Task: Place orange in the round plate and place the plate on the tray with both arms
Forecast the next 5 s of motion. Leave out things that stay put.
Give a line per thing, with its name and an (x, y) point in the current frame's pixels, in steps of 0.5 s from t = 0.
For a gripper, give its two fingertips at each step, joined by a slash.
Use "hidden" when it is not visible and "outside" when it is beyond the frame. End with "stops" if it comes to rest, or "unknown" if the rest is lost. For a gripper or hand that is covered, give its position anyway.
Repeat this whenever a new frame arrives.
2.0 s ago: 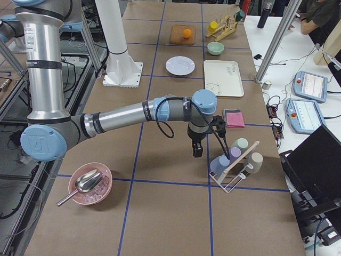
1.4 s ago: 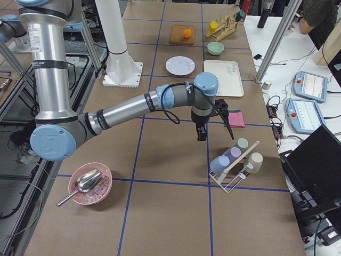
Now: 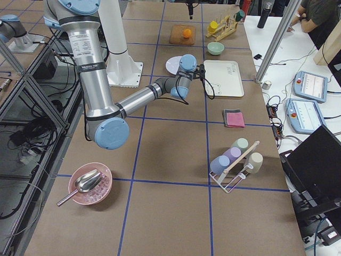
orange: (187, 34) (187, 34) (187, 34) (187, 34) (187, 34) (188, 35) (188, 38) (186, 44) hidden hidden hidden
left gripper: (182, 81)/(186, 81) (178, 77)/(183, 77) (175, 74)/(179, 74) (174, 74)/(178, 74) (174, 74)/(178, 74) (172, 73)/(176, 73) (171, 72)/(175, 72) (170, 71)/(174, 72) (172, 69)/(173, 72) (173, 68)/(173, 72) (174, 67)/(174, 71)
right gripper: (191, 19)/(191, 17) (190, 26)/(190, 23) (189, 33)/(189, 29) (189, 35)/(189, 30) (189, 36)/(189, 31) (190, 38)/(190, 33) (191, 41)/(191, 37) (189, 48)/(189, 44) (186, 54)/(186, 49) (183, 59)/(183, 55) (183, 57)/(183, 53)

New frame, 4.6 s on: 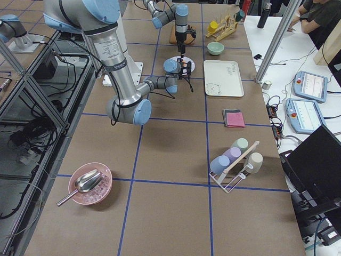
round white plate: (180, 66) (180, 65) (180, 64) (180, 64) (180, 61) (180, 59) (179, 57) (179, 55) (188, 54) (199, 53) (209, 52)
left gripper: (173, 68)/(173, 71) (174, 67)/(174, 71) (175, 67)/(175, 70) (175, 66)/(175, 68) (176, 64)/(176, 66) (176, 61)/(176, 63) (177, 59)/(177, 61) (177, 56)/(177, 59) (185, 55)/(185, 57) (194, 54)/(194, 56) (203, 53)/(203, 55)
right gripper: (182, 60)/(182, 56) (183, 57)/(183, 52) (184, 53)/(184, 49) (185, 50)/(185, 46) (185, 50)/(186, 46) (186, 49)/(186, 45) (187, 47)/(187, 44) (188, 46)/(188, 43) (190, 40)/(190, 36) (192, 32)/(192, 29) (195, 25)/(195, 21)

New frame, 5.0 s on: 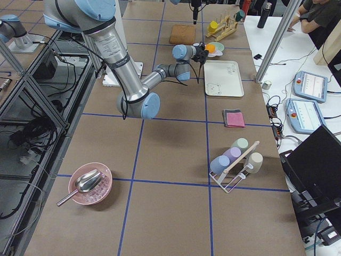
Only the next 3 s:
orange: (210, 49) (217, 59) (223, 70) (226, 74) stops
round white plate: (209, 52) (215, 63) (221, 73) (222, 76) stops
left gripper: (203, 53)/(203, 55) (208, 62)/(208, 64) (213, 71)/(213, 73) (213, 73)/(212, 76) (211, 72)/(208, 77) (213, 94)/(214, 96) (214, 110)/(217, 109)
right gripper: (195, 25)/(195, 21) (195, 23)/(195, 20) (195, 22)/(195, 19) (195, 22)/(196, 19) (196, 21)/(196, 19) (193, 15)/(193, 13) (191, 11)/(191, 9)

